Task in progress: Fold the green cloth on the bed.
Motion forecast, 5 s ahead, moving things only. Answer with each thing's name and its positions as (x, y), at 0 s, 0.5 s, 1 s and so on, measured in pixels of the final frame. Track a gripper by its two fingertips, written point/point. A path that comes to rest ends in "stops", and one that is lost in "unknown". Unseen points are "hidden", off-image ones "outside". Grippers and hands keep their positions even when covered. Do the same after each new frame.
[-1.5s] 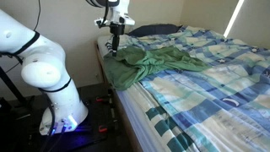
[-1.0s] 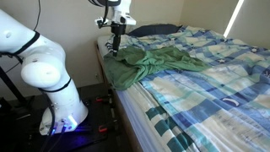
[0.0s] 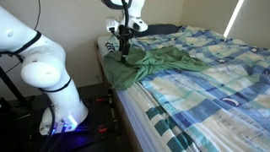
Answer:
gripper: (123, 59)/(121, 51) (128, 58)/(124, 50) (135, 58)/(128, 50) (145, 63)/(135, 54) (148, 70)/(139, 61) (153, 68)/(144, 59) (154, 71)/(145, 61) (152, 73)/(144, 62) (149, 72)/(142, 61) (148, 71)/(143, 64) (147, 63)/(146, 61)

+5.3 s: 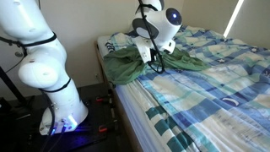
green cloth: (149, 62) (151, 60) (152, 59) (156, 56) (158, 55) (159, 56) (159, 58) stops
gripper: (148, 60)/(146, 57) (149, 57)/(148, 54) (155, 52)/(154, 49) (162, 45)/(161, 42) (168, 41)/(166, 38) (167, 45)/(165, 42) (168, 49)/(162, 41) (159, 53)/(152, 43) (138, 52)/(135, 41) (127, 52)/(125, 40) (129, 55)/(128, 43)

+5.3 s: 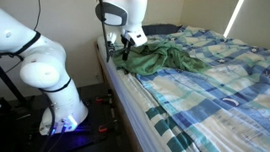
gripper: (125, 60)/(128, 49) (124, 64)/(128, 53) (125, 68)/(130, 58) (126, 67)/(129, 63) (128, 62)/(129, 60) (128, 56)/(129, 54) (127, 57)/(128, 55) (124, 60)/(125, 57) (123, 61)/(124, 57) (123, 61)/(123, 60) (121, 64)/(124, 58)

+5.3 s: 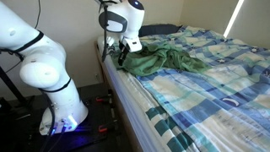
green cloth: (159, 59) (159, 59) (159, 59) (160, 57) (162, 55) (162, 55) (163, 54) (164, 52) (166, 51) stops
gripper: (121, 65)/(124, 59) (122, 63)/(123, 63) (125, 58)/(125, 58) (132, 44)/(132, 44) (139, 39)/(139, 38) (140, 39)/(140, 39) (145, 36)/(145, 36) (155, 28)/(155, 28) (160, 29)/(160, 29) (163, 32)/(163, 32) (164, 39)/(164, 39)

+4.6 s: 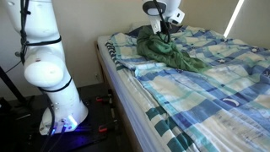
gripper: (163, 33)/(163, 33) (164, 40)/(164, 40) (166, 40)/(165, 36) (171, 26)/(166, 15) (166, 20)/(161, 8) (153, 34)/(152, 21) (142, 46)/(146, 34) (136, 53)/(142, 41) (138, 59)/(145, 48) (142, 64)/(148, 53) (147, 62)/(151, 52)

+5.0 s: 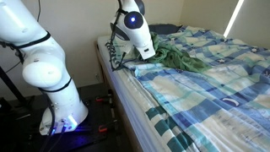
green cloth: (166, 54) (167, 54) (167, 53) (170, 51) (171, 50) (172, 51) stops
gripper: (147, 62)/(151, 52) (151, 59)/(152, 56) (156, 46)/(157, 45) (163, 27)/(163, 26) (173, 28)/(173, 26) (181, 36)/(181, 35) (183, 38)/(183, 36) (179, 46)/(179, 44) (179, 47)/(179, 43) (177, 36)/(175, 24) (162, 30)/(160, 17)

